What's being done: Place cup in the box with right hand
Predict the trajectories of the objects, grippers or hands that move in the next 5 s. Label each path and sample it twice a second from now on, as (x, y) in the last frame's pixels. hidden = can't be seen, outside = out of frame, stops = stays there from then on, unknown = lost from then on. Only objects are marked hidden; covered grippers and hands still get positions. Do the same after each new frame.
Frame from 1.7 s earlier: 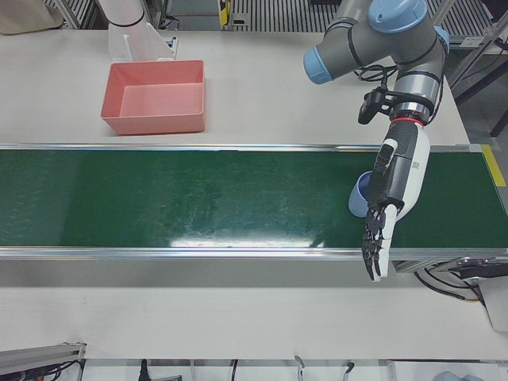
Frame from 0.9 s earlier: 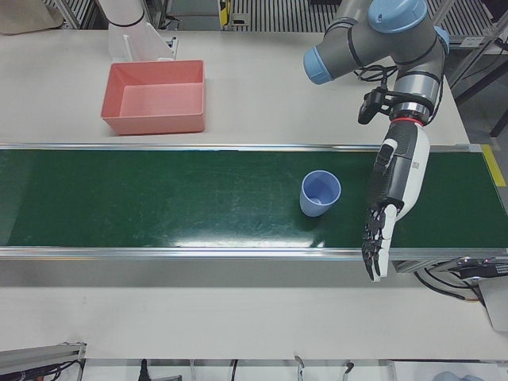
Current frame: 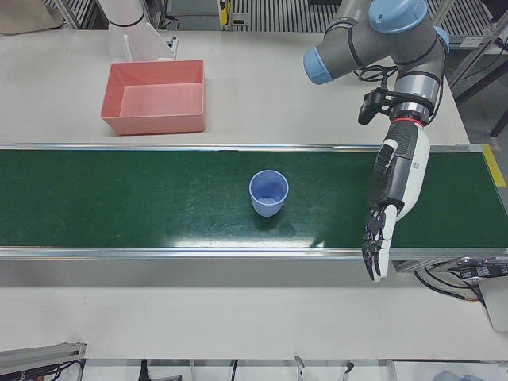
blue plastic cup: (268, 193) (237, 192) (205, 192) (175, 192) (144, 192) (114, 192) (84, 192) (54, 191) (26, 191) (9, 191) hidden

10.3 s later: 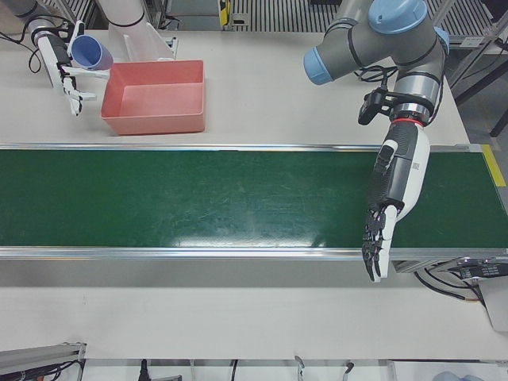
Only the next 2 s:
blue plastic cup: (91, 53) (165, 77) (185, 87) (189, 93) (192, 97)

